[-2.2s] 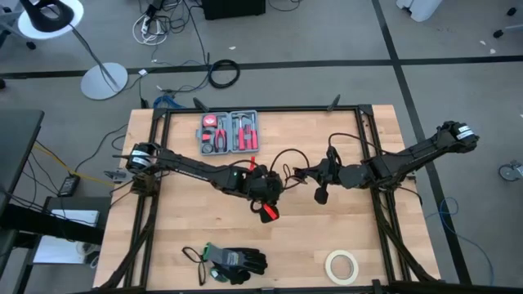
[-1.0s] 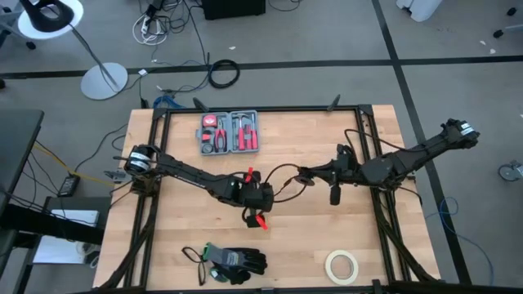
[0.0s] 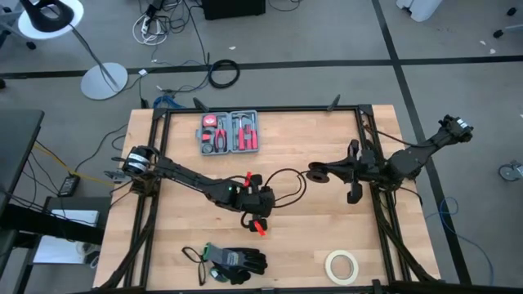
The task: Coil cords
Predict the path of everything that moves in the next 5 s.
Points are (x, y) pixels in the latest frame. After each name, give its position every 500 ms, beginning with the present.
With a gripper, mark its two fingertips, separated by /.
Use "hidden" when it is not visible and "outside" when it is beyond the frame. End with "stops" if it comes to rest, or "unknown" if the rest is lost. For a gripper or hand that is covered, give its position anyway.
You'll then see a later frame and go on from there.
black spool of cord: (318, 173) (310, 166) (303, 159) (299, 152) (309, 151) (306, 174) (300, 183) (295, 187) stops
robot's left gripper: (269, 203)/(269, 203) (277, 206)/(277, 206) (279, 205)/(279, 205) (272, 213)/(273, 217) (267, 227)/(267, 232) (280, 205)/(281, 210) (286, 197)/(286, 202) (286, 191)/(287, 197) (288, 189)/(289, 195) (292, 187)/(293, 193) (291, 189)/(291, 189)
robot's right gripper: (324, 166)/(324, 166) (320, 156)/(320, 156) (311, 149)/(311, 149) (310, 146)/(310, 146) (320, 144)/(320, 144) (314, 168)/(314, 168) (308, 177)/(308, 177) (301, 181)/(301, 181) (301, 182)/(301, 182) (301, 182)/(301, 182) (300, 187)/(300, 182)

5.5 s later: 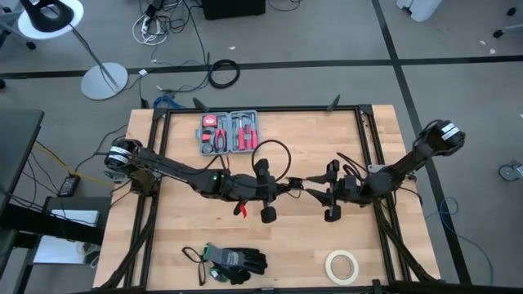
black spool of cord: (295, 184) (298, 185) (301, 186) (303, 185) (303, 184) (303, 183) (302, 182) (297, 184) (278, 189) (266, 187) (265, 186)
robot's left gripper: (290, 188)/(290, 188) (289, 193)/(289, 193) (293, 193)/(293, 193) (297, 190)/(297, 190) (297, 188)/(297, 188) (298, 188)/(298, 188) (298, 188)/(298, 188) (291, 191)/(291, 191) (269, 195)/(269, 195) (260, 191)/(260, 191) (263, 191)/(263, 191)
robot's right gripper: (306, 190)/(307, 180) (310, 190)/(311, 181) (298, 201)/(299, 193) (294, 201)/(294, 193) (295, 207)/(295, 200) (294, 202)/(295, 195) (291, 195)/(292, 188) (298, 201)/(298, 201) (314, 212)/(314, 212) (325, 213)/(325, 213) (320, 211)/(319, 210)

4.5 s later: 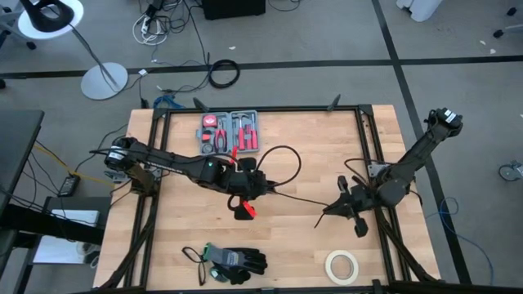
black spool of cord: (266, 187) (265, 186) (265, 192) (264, 201) (266, 204) (271, 204) (273, 203) (275, 201) (274, 200) (277, 199) (278, 195)
robot's left gripper: (260, 191)/(260, 191) (263, 191)/(263, 191) (262, 200)/(262, 200) (259, 208)/(259, 208) (262, 211)/(262, 211) (270, 210)/(270, 210) (269, 209)/(269, 209) (271, 206)/(271, 206) (269, 202)/(269, 202) (268, 198)/(267, 199) (263, 201)/(263, 204)
robot's right gripper: (325, 213)/(325, 213) (320, 211)/(319, 210) (317, 216)/(315, 210) (323, 228)/(320, 222) (314, 203)/(314, 198) (290, 194)/(290, 187) (274, 196)/(274, 189) (274, 196)/(273, 191) (274, 196)/(274, 195) (281, 194)/(281, 194) (283, 189)/(283, 189)

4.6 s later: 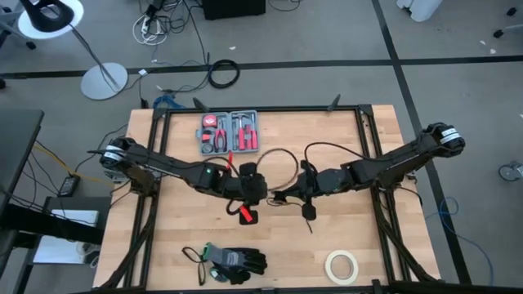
black spool of cord: (278, 198) (279, 194) (292, 188) (292, 180) (282, 175) (279, 174) (279, 173) (281, 172) (280, 169) (278, 170) (280, 177)
robot's left gripper: (266, 195)/(266, 197) (263, 202)/(263, 205) (274, 205)/(275, 207) (261, 184)/(261, 186) (265, 184)/(265, 186) (270, 178)/(270, 182) (272, 172)/(272, 178) (274, 176)/(274, 177) (277, 176)/(277, 176) (271, 177)/(271, 177) (272, 184)/(272, 184)
robot's right gripper: (283, 193)/(283, 193) (285, 189)/(285, 189) (298, 183)/(298, 183) (298, 176)/(298, 176) (286, 163)/(286, 163) (285, 169)/(285, 169) (284, 168)/(284, 168) (285, 168)/(285, 167) (287, 173)/(286, 165) (298, 174)/(297, 166) (289, 186)/(288, 179)

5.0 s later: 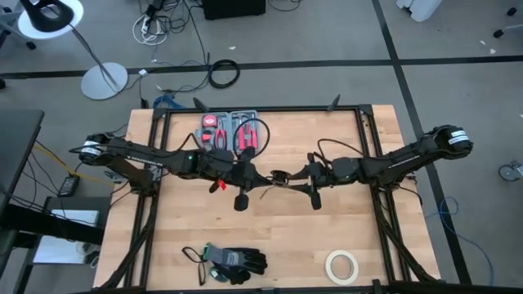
black spool of cord: (280, 177) (283, 173) (280, 177) (278, 181) (277, 183) (275, 186) (274, 189) (275, 194) (278, 198) (279, 200) (280, 203)
robot's left gripper: (272, 184)/(272, 184) (275, 180)/(275, 180) (274, 181)/(274, 181) (269, 187)/(269, 187) (264, 188)/(264, 188) (264, 189)/(264, 189) (264, 194)/(264, 194) (266, 198)/(266, 198) (267, 203)/(267, 203) stops
robot's right gripper: (289, 186)/(288, 179) (278, 186)/(278, 179) (276, 185)/(276, 184) (286, 190)/(286, 190) (301, 200)/(301, 200) (299, 196)/(299, 196) (289, 189)/(289, 188) (286, 190)/(286, 189) (279, 185)/(279, 185) (266, 188)/(266, 188) (269, 192)/(267, 188)

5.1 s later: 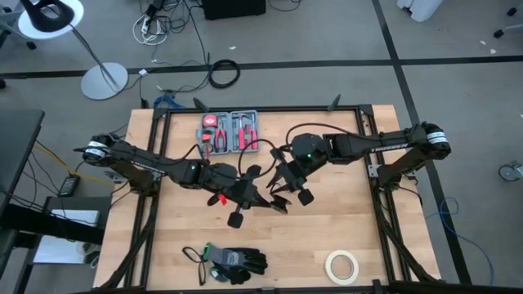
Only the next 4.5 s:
black spool of cord: (280, 203) (282, 203) (283, 206) (285, 206) (286, 205) (287, 203) (288, 198) (288, 194) stops
robot's left gripper: (270, 206)/(270, 206) (273, 206)/(273, 206) (274, 207)/(274, 207) (276, 204)/(276, 204) (277, 203)/(277, 203) (278, 202)/(278, 202) (279, 198)/(279, 198) (279, 195)/(279, 195) stops
robot's right gripper: (270, 194)/(267, 188) (274, 195)/(271, 190) (274, 196)/(271, 192) (274, 200)/(272, 197) (273, 201)/(273, 201) (274, 203)/(274, 203) (283, 213)/(283, 213) (290, 216)/(290, 216) (294, 182)/(294, 180) (292, 181)/(294, 177)

